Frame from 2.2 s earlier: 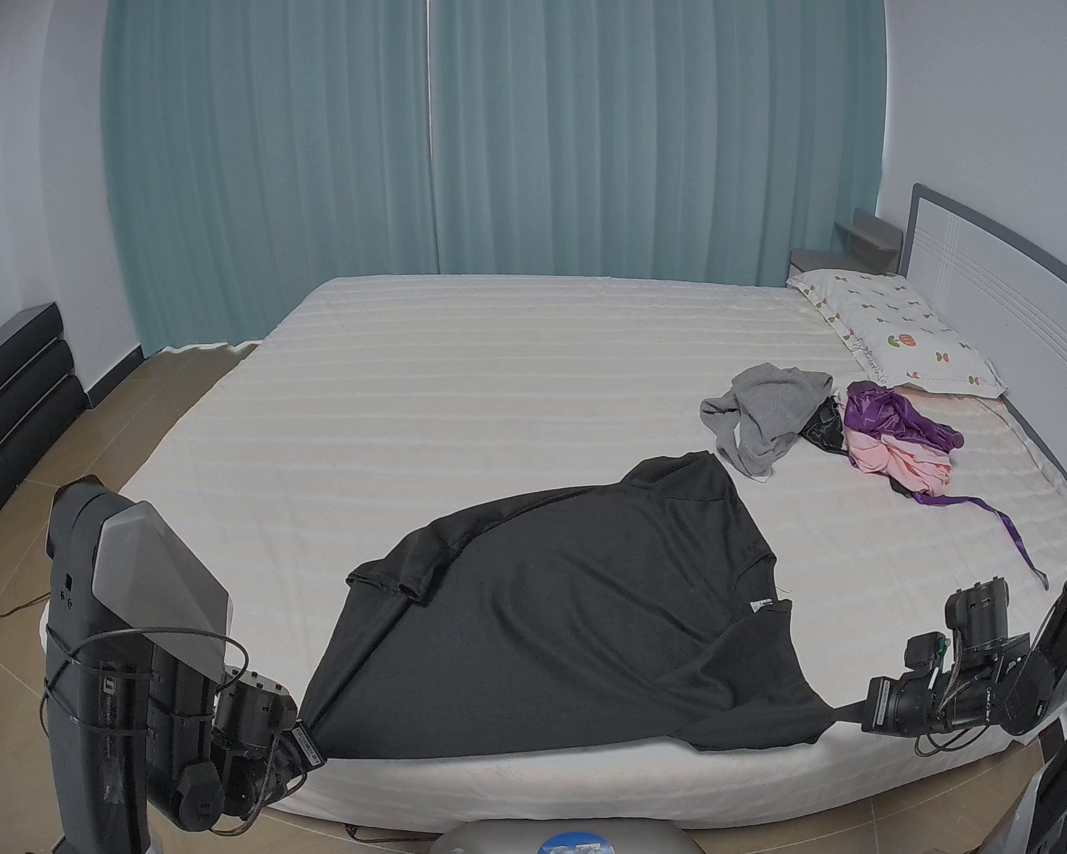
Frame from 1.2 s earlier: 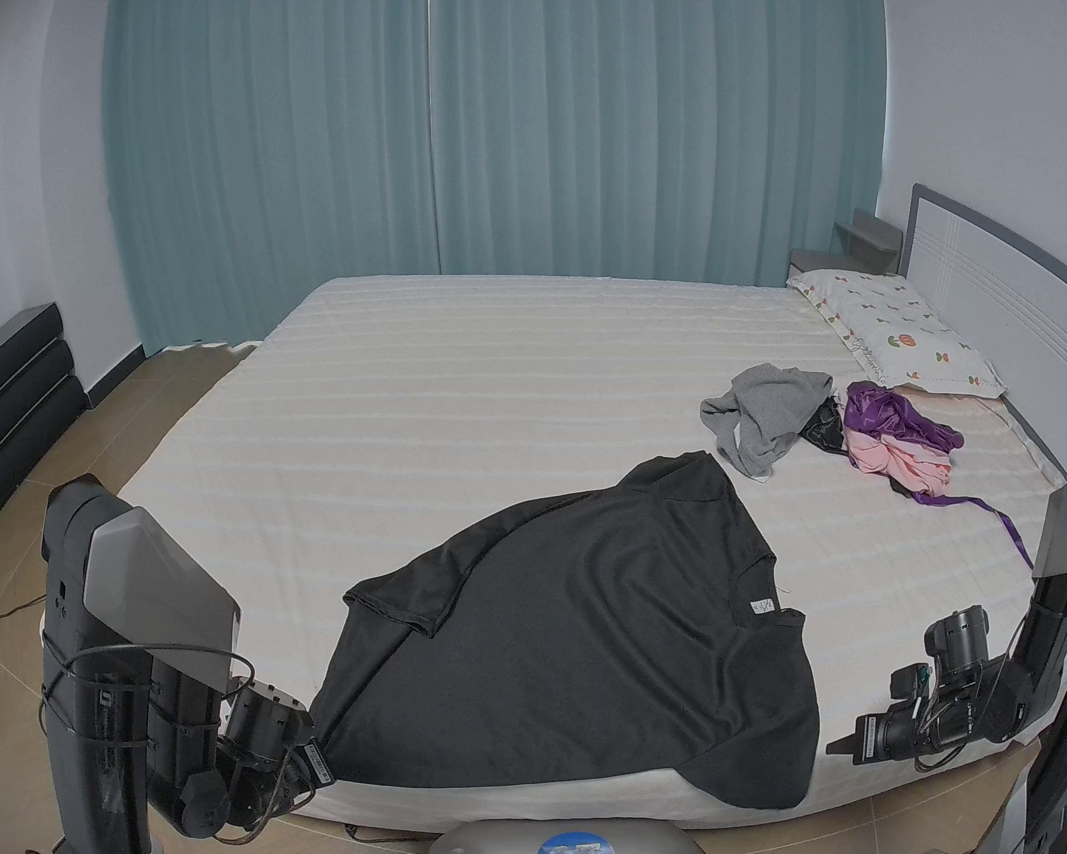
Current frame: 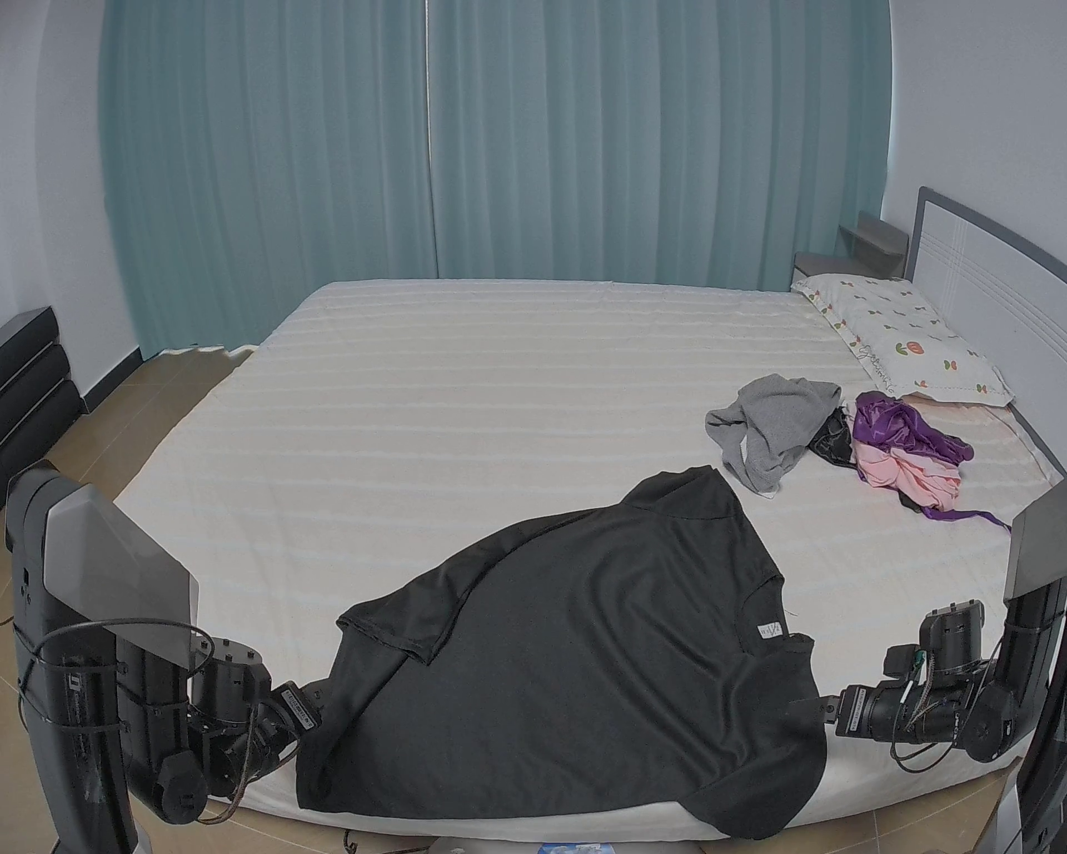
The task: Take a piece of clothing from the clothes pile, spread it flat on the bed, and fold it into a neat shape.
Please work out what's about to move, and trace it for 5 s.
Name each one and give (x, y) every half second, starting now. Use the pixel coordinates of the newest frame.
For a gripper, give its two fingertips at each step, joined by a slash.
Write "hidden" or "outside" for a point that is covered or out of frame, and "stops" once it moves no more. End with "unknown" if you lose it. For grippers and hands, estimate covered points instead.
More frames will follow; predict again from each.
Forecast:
black T-shirt: (592, 672) (592, 678) (592, 683) (592, 684) (592, 684) (592, 684) (588, 682) (576, 673) (560, 660) stops
robot's left gripper: (267, 719)/(326, 686) (273, 705)/(330, 668) (321, 671)/(382, 636) (389, 661)/(457, 630) (404, 671)/(471, 642) (420, 655)/(463, 636) (410, 615)/(413, 612) (351, 528)/(354, 525) (336, 470)/(338, 468) (337, 480)/(340, 478) (337, 501)/(340, 499)
robot's right gripper: (791, 708)/(842, 716) (790, 710)/(840, 719) (787, 705)/(837, 717) (783, 698)/(831, 712) (782, 701)/(831, 714) (782, 701)/(831, 714) (782, 701)/(830, 714) (782, 684)/(828, 700) (783, 645)/(826, 666) (758, 557)/(800, 583) (731, 522)/(772, 550)

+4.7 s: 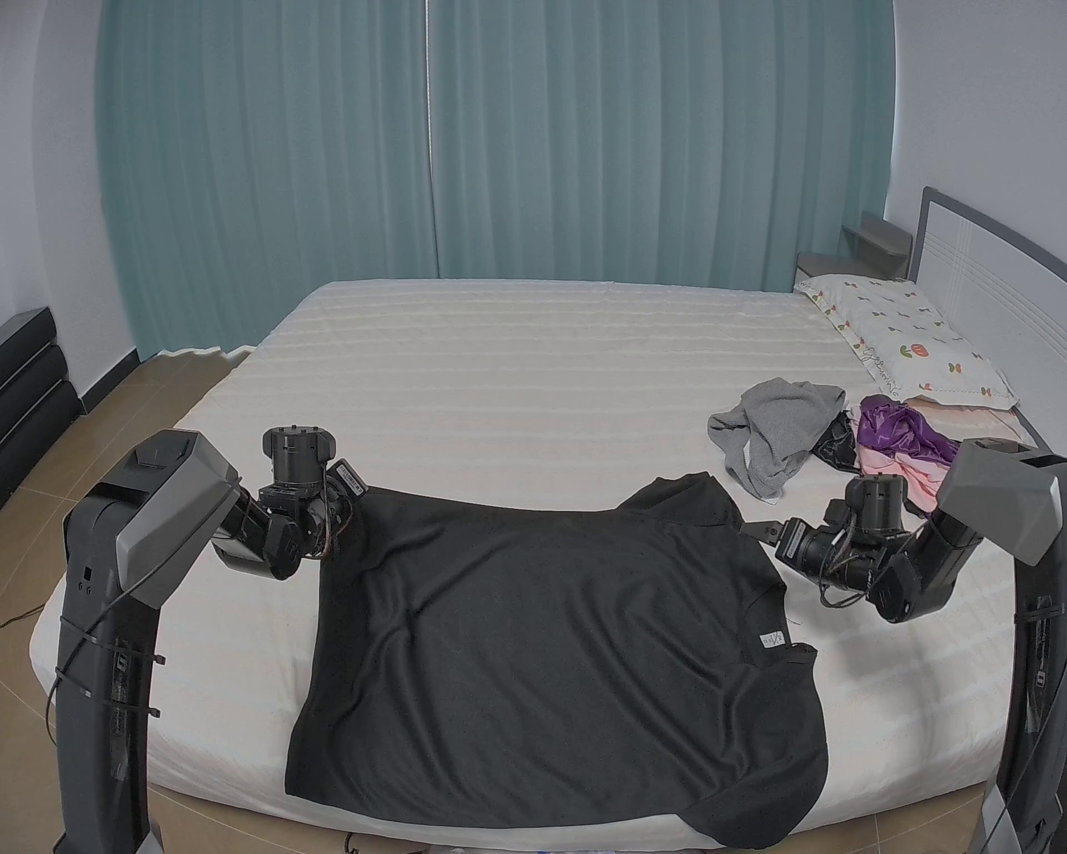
black T-shirt: (558, 660) (558, 664) (560, 660) (558, 639) (555, 624) (556, 631) (557, 637) (557, 637) (556, 631) (555, 612) (555, 604)
robot's left gripper: (337, 489)/(340, 487) (336, 504)/(339, 502) (334, 507)/(337, 505) (314, 477)/(317, 475) (318, 467)/(321, 464) (338, 490)/(343, 486) (309, 525)/(356, 485) (285, 569)/(332, 522) (283, 674)/(322, 617) (287, 696)/(325, 639) (280, 708)/(327, 663)
robot's right gripper: (746, 531)/(787, 559) (726, 520)/(766, 548) (739, 527)/(741, 528) (759, 463)/(761, 465) (763, 449)/(765, 451) (753, 482)/(758, 486) (751, 478)/(787, 518) (770, 543)/(803, 584) (776, 656)/(807, 693) (771, 673)/(799, 714) (770, 674)/(798, 715)

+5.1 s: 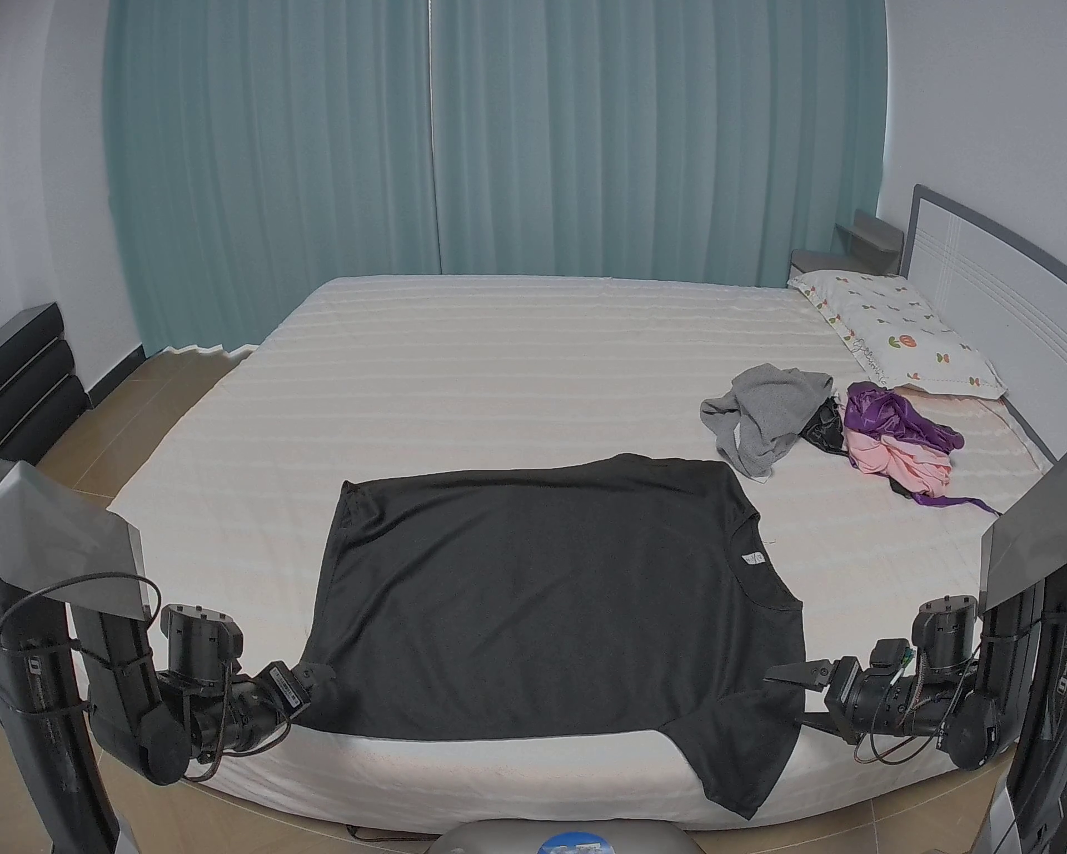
black T-shirt: (555, 604) (555, 604) (555, 604) (552, 605) (552, 605) (552, 605) (558, 606) (583, 612) (589, 635) stops
robot's left gripper: (279, 714)/(329, 673) (283, 714)/(334, 682) (293, 725)/(296, 724) (268, 724)/(271, 723) (263, 731)/(270, 728) (244, 718)/(304, 694) (244, 714)/(300, 684) (248, 711)/(300, 675) (261, 691)/(313, 654) (284, 615)/(333, 573) (337, 517)/(383, 473)

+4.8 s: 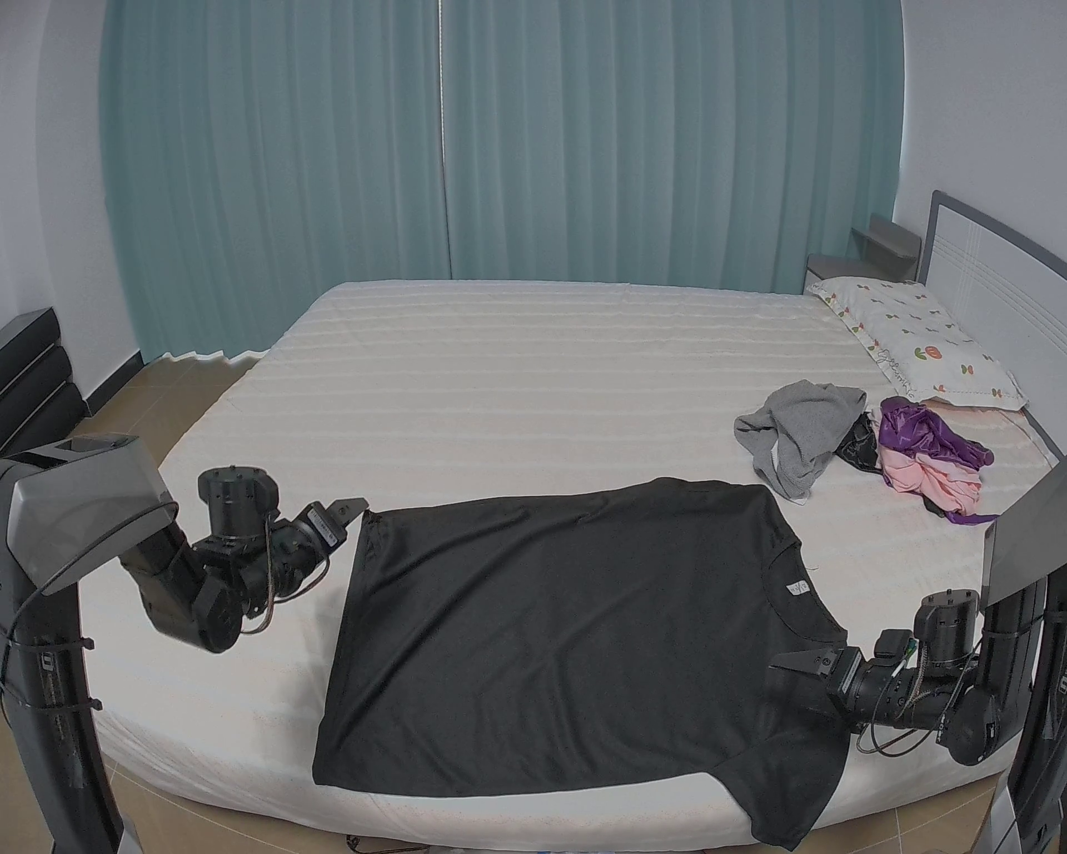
robot's left gripper: (318, 550)/(364, 506) (359, 507)/(403, 464) (366, 520)/(409, 480) (361, 524)/(404, 485) (374, 516)/(387, 505) (364, 495)/(366, 493) (361, 484)/(363, 481) (353, 479)/(355, 477) (344, 498)/(373, 466) (334, 528)/(370, 482) (312, 583)/(350, 529)

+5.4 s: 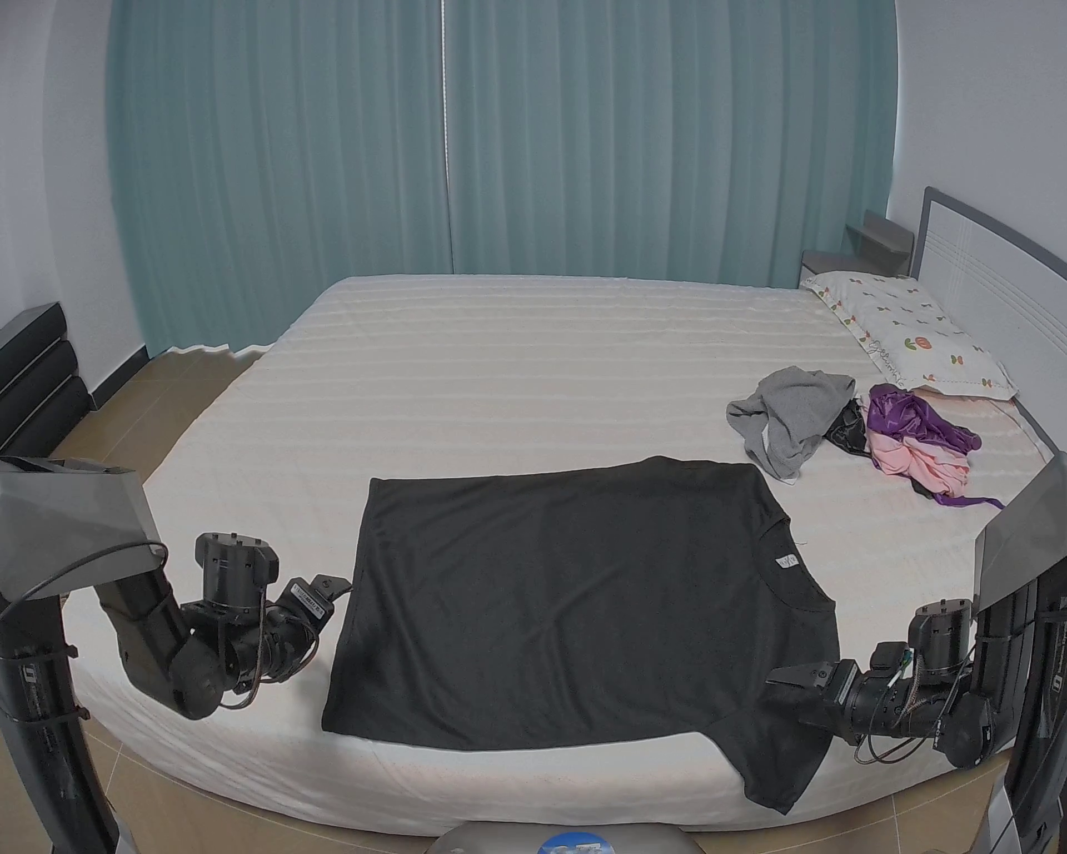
black T-shirt: (585, 607) (584, 595) (566, 598) stops
robot's left gripper: (306, 644)/(346, 587) (321, 659)/(362, 600) (315, 674)/(360, 621) (278, 687)/(332, 656) (294, 705)/(353, 688) (318, 702)/(363, 691) (321, 705)/(325, 704) (313, 698)/(318, 696) (297, 705)/(354, 688) (315, 711)/(318, 710) (307, 705)/(310, 704)

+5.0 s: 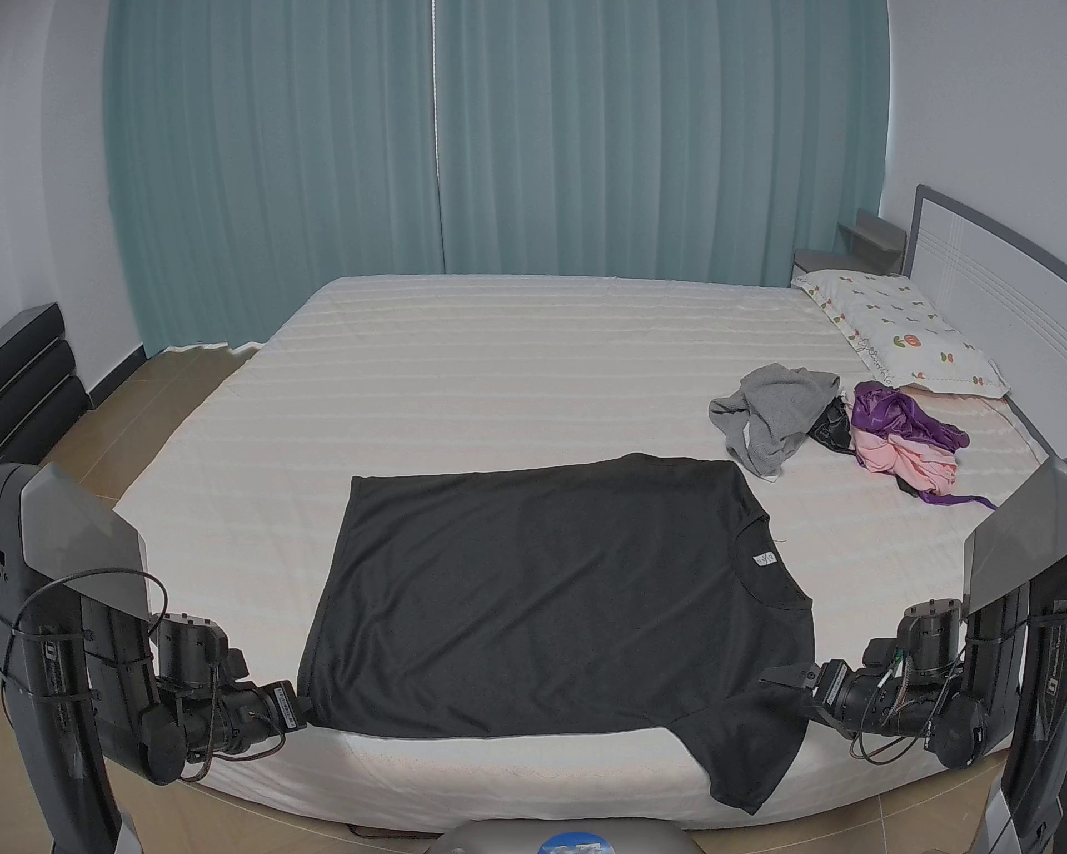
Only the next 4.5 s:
robot's right gripper: (765, 676)/(801, 711) (774, 668)/(815, 696) (781, 666)/(824, 693) (799, 669)/(810, 675) (807, 623)/(809, 625) (779, 608)/(802, 621) (776, 635)/(817, 654) (777, 690)/(818, 700) (755, 688)/(798, 695) (791, 695)/(793, 696)

